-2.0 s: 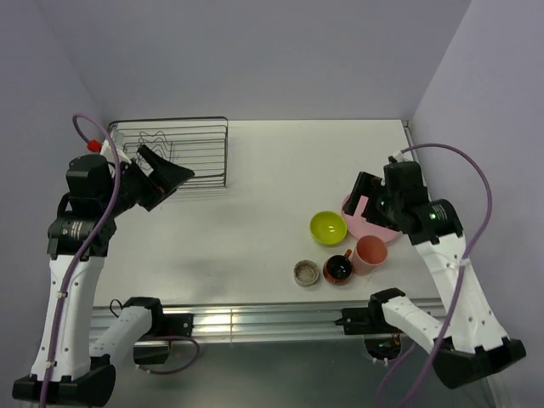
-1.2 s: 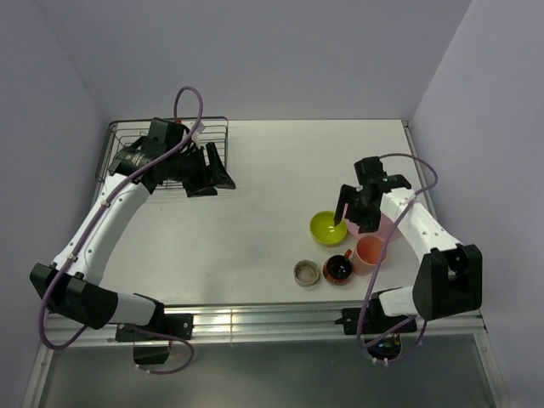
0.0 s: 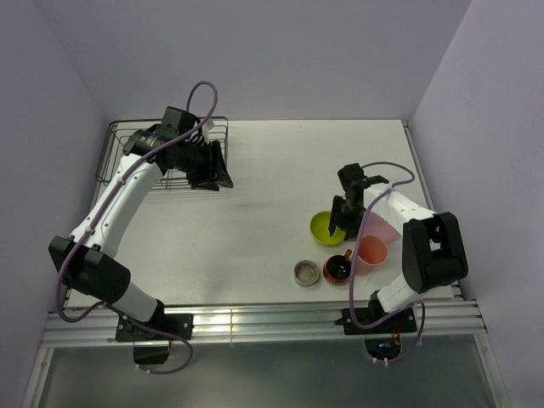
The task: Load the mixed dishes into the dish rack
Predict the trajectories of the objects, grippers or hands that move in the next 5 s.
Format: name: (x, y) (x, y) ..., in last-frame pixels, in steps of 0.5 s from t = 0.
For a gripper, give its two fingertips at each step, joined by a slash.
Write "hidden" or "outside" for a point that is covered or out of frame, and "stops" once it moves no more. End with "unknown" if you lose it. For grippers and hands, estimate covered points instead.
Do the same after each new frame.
lime green bowl: (328, 228) (326, 228) (323, 227) (320, 225) (292, 199) (276, 193) (269, 194) (262, 191) (260, 190) (258, 186) (258, 183)
robot's left gripper: (219, 188)/(232, 184) (220, 190)/(233, 186) (221, 193)/(236, 189) (222, 195)/(240, 191) (244, 191)/(259, 182) (249, 182)/(262, 165) (243, 192)/(259, 175) stops
robot's right gripper: (331, 235)/(345, 238) (334, 236)/(342, 237) (336, 234)/(339, 235) (336, 232)/(336, 232) (302, 206)/(302, 206) (282, 202)/(282, 202) (276, 204)/(276, 204) (271, 201)/(271, 202) (268, 198)/(268, 198) (267, 196)/(268, 196) (266, 192)/(266, 192)

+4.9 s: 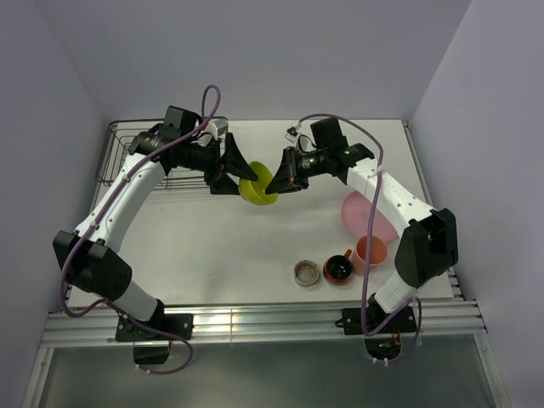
lime green bowl: (258, 183) (258, 183) (257, 184) (249, 176) (221, 155) (193, 145) hidden (178, 139) (181, 142) (190, 148) (191, 150)
robot's left gripper: (244, 192)/(257, 178) (244, 192)/(257, 179) (244, 192)/(257, 179) (236, 188)/(250, 175) (212, 161)/(231, 151) (176, 142)/(197, 139) (171, 138)/(190, 141) (172, 141)/(190, 145) (169, 142)/(193, 149) (181, 149)/(206, 151) (182, 140)/(208, 127)
robot's right gripper: (266, 192)/(266, 192) (266, 193)/(267, 193) (265, 191)/(268, 192) (260, 189)/(275, 193) (290, 191)/(309, 197) (298, 221)/(318, 227) (301, 229)/(320, 234) (302, 230)/(321, 235) (307, 234)/(327, 238) (304, 238)/(325, 241) (317, 251)/(335, 251)

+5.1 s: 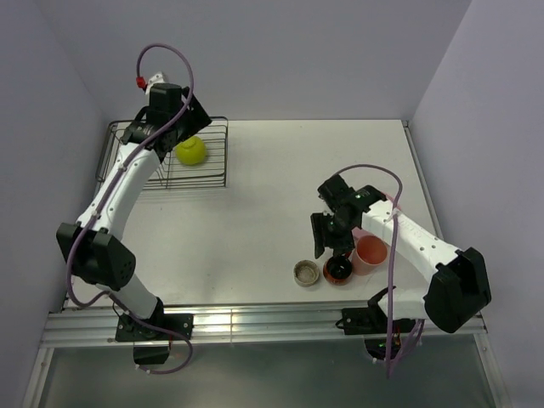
small speckled beige cup: (306, 273) (306, 273) (306, 273) (306, 273) (306, 273) (306, 273) (305, 272) (298, 265) (286, 218) (273, 192) (269, 181)
robot's left gripper: (187, 133)/(208, 118) (252, 226)/(269, 227) (272, 255)/(288, 261) (278, 262)/(292, 269) (252, 234)/(268, 237) (241, 206)/(258, 205) (237, 205)/(253, 202) (239, 205)/(254, 201) (242, 187)/(254, 182) (259, 174)/(273, 176) (263, 167)/(273, 175)
robot's right gripper: (316, 256)/(333, 255) (335, 203)/(354, 209) (359, 204)/(375, 215) (358, 204)/(373, 215) (319, 239)/(332, 242) (306, 256)/(316, 256) (310, 265)/(319, 264) (310, 266)/(310, 266) (298, 220)/(298, 220) (280, 200)/(280, 200) (273, 191)/(273, 191)

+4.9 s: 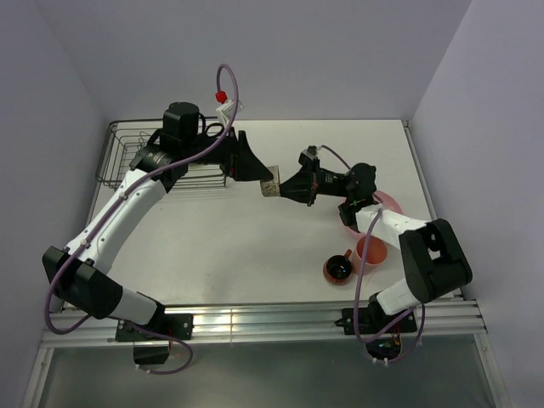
small speckled beige cup: (270, 181) (265, 180) (263, 177) (263, 173) (264, 168) (266, 165) (267, 164) (268, 165) (257, 159) (221, 142) (211, 145)
robot's left gripper: (261, 168)/(272, 175) (265, 167)/(273, 177) (263, 165)/(272, 175) (262, 161)/(271, 173) (261, 165)/(269, 177) (262, 165)/(269, 176) (263, 162)/(268, 171) (264, 161)/(268, 167) (255, 163)/(259, 167) (207, 135)/(224, 131) (201, 150)/(218, 145)
robot's right gripper: (275, 191)/(275, 191) (268, 189)/(268, 189) (267, 186)/(267, 186) (266, 182)/(266, 182) (267, 176)/(267, 176) (268, 175)/(268, 175) (268, 173)/(268, 173) (267, 171)/(267, 171) (273, 157)/(263, 180) (275, 160)/(283, 182) (289, 220)/(314, 229)

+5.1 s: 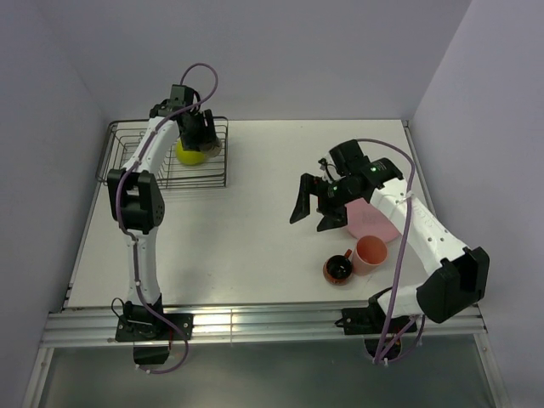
red-orange mug with black interior: (337, 269) (337, 269) (337, 269) (337, 269) (337, 269) (337, 268) (332, 260) (309, 229) (280, 192) (265, 172) (258, 163)
robot's left gripper: (201, 150)/(218, 145) (204, 155)/(220, 149) (203, 151)/(224, 142) (202, 144)/(224, 134) (203, 128)/(224, 114) (202, 171)/(223, 164) (200, 177)/(222, 172) (218, 175)/(235, 169) (241, 182)/(244, 165) (254, 187)/(250, 161) (256, 177)/(246, 152)
robot's right gripper: (291, 221)/(317, 229) (305, 228)/(333, 237) (330, 236)/(359, 251) (337, 237)/(367, 252) (334, 244)/(365, 255) (317, 265)/(347, 270) (320, 264)/(325, 264) (281, 215)/(281, 215) (270, 185)/(270, 185) (262, 165)/(262, 165) (258, 157)/(258, 157)

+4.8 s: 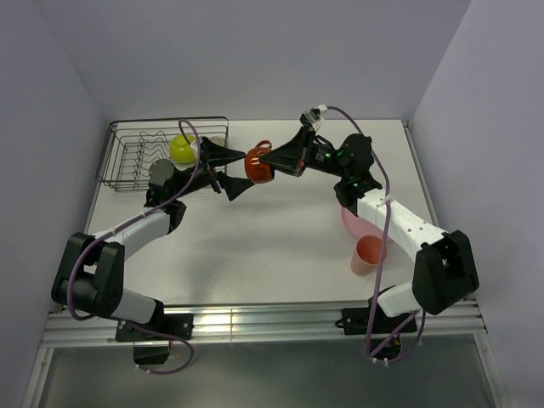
red-orange mug with black interior: (259, 163) (256, 163) (254, 168) (255, 171) (248, 163) (215, 134) (194, 158) (203, 165) stops
robot's left gripper: (255, 181)/(247, 155) (256, 176)/(245, 153) (261, 183)/(251, 159) (261, 183)/(253, 162) (255, 178)/(249, 154) (208, 137)/(221, 119) (184, 166)/(205, 154) (193, 172)/(214, 161) (199, 172)/(220, 162) (197, 175)/(220, 165) (199, 145)/(220, 129)
robot's right gripper: (259, 159)/(259, 159) (257, 159)/(257, 159) (253, 165)/(253, 165) (253, 167)/(253, 167) (261, 160)/(268, 172) (295, 169)/(315, 181) (313, 185)/(338, 195) (329, 194)/(357, 205) (341, 211)/(372, 224) (344, 221)/(375, 235) (342, 247)/(366, 256)

